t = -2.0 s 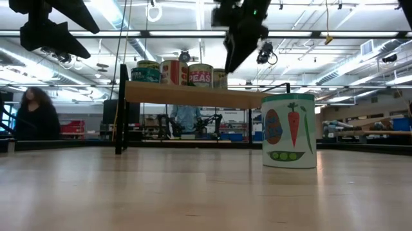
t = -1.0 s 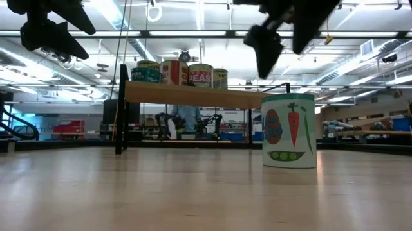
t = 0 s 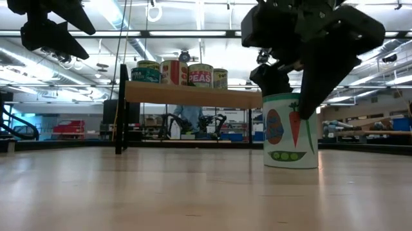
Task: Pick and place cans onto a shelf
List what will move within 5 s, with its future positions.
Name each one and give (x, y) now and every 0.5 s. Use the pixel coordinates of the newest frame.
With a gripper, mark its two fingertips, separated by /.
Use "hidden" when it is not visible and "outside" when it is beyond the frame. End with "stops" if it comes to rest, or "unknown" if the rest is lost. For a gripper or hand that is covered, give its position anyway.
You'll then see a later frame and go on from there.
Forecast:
white can with vegetable pictures: (290, 131) (268, 97) (240, 57) (235, 68) (231, 73) (229, 74) (227, 75) stops
robot's left gripper: (87, 57)/(93, 32) (87, 56)/(93, 31) (88, 56)/(95, 31) (96, 60)/(105, 37) (96, 60)/(106, 38) (96, 60)/(106, 38) (96, 60)/(105, 38) (96, 60)/(105, 38) (92, 62)/(101, 38) (82, 49)/(90, 26) (85, 45)/(87, 36)
robot's right gripper: (301, 118)/(268, 124) (272, 92)/(251, 97) (240, 50)/(229, 57) (232, 60)/(226, 63) (224, 67)/(219, 70) (224, 66)/(218, 70) (223, 67)/(217, 70) (219, 64)/(213, 66) (207, 36)/(206, 42) outside/(222, 15) outside/(244, 1)

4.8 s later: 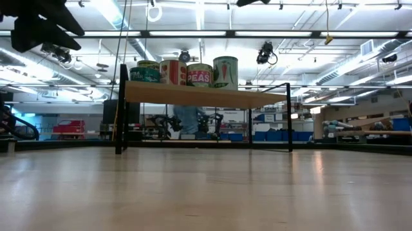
robot's left gripper: (79, 47)/(83, 33) (90, 46)/(90, 46) (86, 66)/(86, 66) (83, 72)/(83, 72) (81, 77)/(81, 77) (79, 82)/(79, 82) (89, 50)/(89, 50) (100, 16)/(100, 16) (105, 34)/(105, 34) (110, 35)/(110, 35) (112, 51)/(112, 51)
robot's right gripper: outside/(237, 6) outside/(251, 5) outside/(269, 8) outside/(283, 5) (296, 23)/(296, 24) (304, 34)/(304, 34) (303, 20)/(303, 21) outside (308, 3)/(308, 3) (303, 10)/(303, 10) (298, 21)/(297, 21)

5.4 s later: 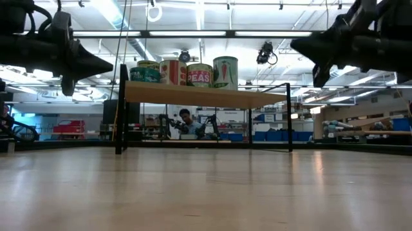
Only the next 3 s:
robot's right gripper: (290, 42)/(290, 44) (288, 59)/(287, 59) stops

